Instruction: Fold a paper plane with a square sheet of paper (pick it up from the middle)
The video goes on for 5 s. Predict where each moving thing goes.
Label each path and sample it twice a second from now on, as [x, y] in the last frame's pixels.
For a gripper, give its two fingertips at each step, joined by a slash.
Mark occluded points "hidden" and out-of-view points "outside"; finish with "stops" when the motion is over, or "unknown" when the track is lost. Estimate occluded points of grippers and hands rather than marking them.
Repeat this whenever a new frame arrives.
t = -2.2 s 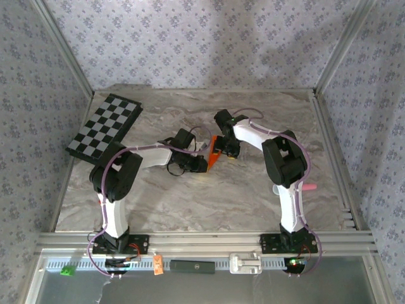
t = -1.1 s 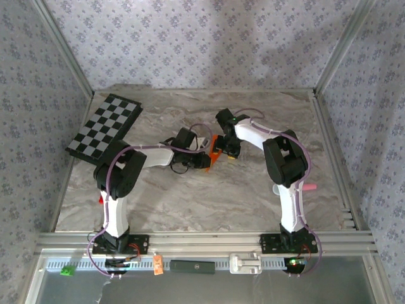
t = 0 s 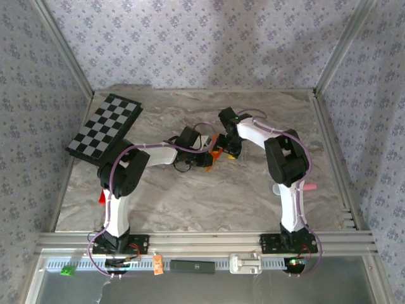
robot's left gripper: [210, 163]/[212, 163] [209, 163]/[210, 163] [209, 163]/[210, 163] [209, 164]/[210, 163] [209, 164]/[210, 164] [209, 164]/[210, 164] [207, 165]/[209, 165] [205, 167]/[207, 167] [204, 170]/[205, 169] [203, 171]/[204, 171] [199, 173]/[201, 173]
robot's right gripper: [217, 153]/[229, 157] [217, 152]/[229, 156] [222, 146]/[232, 150] [212, 153]/[215, 154] stops

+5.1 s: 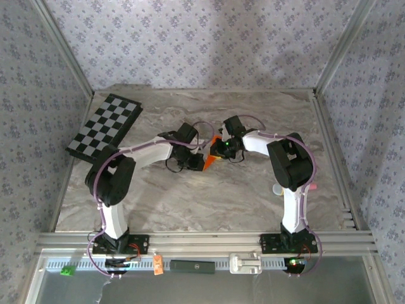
robot's left gripper: [200, 169]/[202, 169] [207, 164]/[207, 164] [208, 165]/[208, 165] [207, 168]/[207, 168] [200, 181]/[200, 181] [200, 163]/[200, 163] [204, 164]/[204, 164] stops

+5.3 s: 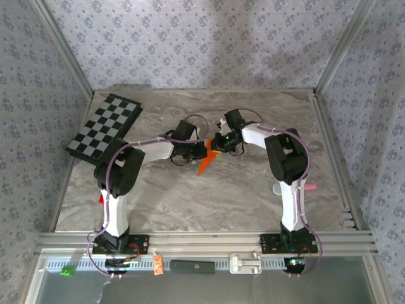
orange folded paper: [209, 153] [210, 153] [210, 153] [210, 152] [208, 152] [208, 152] [207, 153] [202, 151] [197, 149] [193, 148] [190, 155]
robot's left gripper: [206, 156]/[206, 155] [207, 155]/[207, 155] [206, 155]/[207, 155] [206, 155]/[206, 155] [201, 149]/[207, 147] [156, 144]/[172, 138] [141, 151]/[160, 142] [140, 151]/[159, 142] [137, 151]/[156, 142] [127, 156]/[145, 143] [151, 159]/[164, 150]
robot's right gripper: [211, 150]/[213, 150] [212, 147]/[214, 147] [214, 151]/[216, 151] [229, 137]/[231, 138] [231, 131]/[235, 133] [206, 145]/[218, 149] [206, 149]/[220, 153] [211, 154]/[218, 157] [216, 154]/[216, 154] [192, 141]/[192, 141] [198, 151]/[198, 151]

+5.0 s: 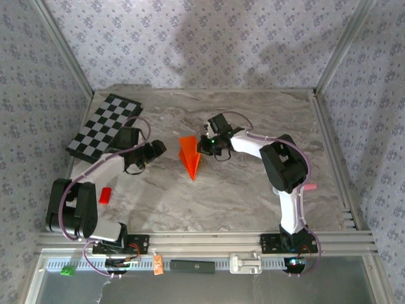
orange folded paper: [190, 155] [195, 157] [195, 156] [195, 156] [195, 156] [196, 156] [196, 157] [195, 158] [195, 157] [193, 147] [192, 138]
robot's left gripper: [151, 159]/[163, 150] [175, 160]/[184, 154] [184, 154]/[188, 152] [181, 158]/[181, 158] [175, 154]/[180, 150] [188, 161]/[194, 158] [192, 165]/[199, 163] [194, 167]/[202, 165] [193, 165]/[196, 164] [191, 150]/[192, 150] [190, 136]/[192, 136]
robot's right gripper: [198, 151]/[198, 151] [203, 154]/[203, 155] [203, 154]/[203, 154] [205, 154]/[206, 155] [205, 155]/[206, 155] [205, 155]/[205, 155] [205, 155]/[205, 155] [204, 155]/[204, 155] [202, 152]/[204, 153] [216, 134]/[227, 139] [226, 133]/[238, 138]

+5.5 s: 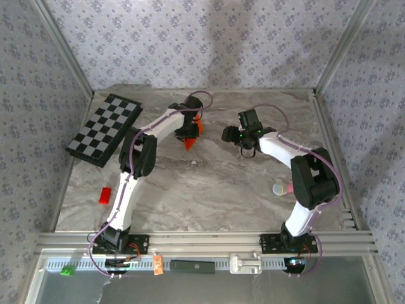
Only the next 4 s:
robot's left gripper: [187, 137]/[191, 137] [187, 137]/[194, 137] [188, 136]/[197, 135] [188, 126]/[198, 125] [141, 121]/[163, 115] [95, 159]/[117, 149] [112, 149]/[134, 147] [118, 147]/[139, 146] [116, 148]/[137, 146]
robot's right gripper: [226, 136]/[238, 140] [225, 136]/[238, 141] [225, 136]/[238, 141] [226, 136]/[239, 141] [244, 115]/[267, 118] [277, 143]/[300, 148] [276, 146]/[298, 149] [271, 145]/[292, 146] [271, 145]/[292, 146]

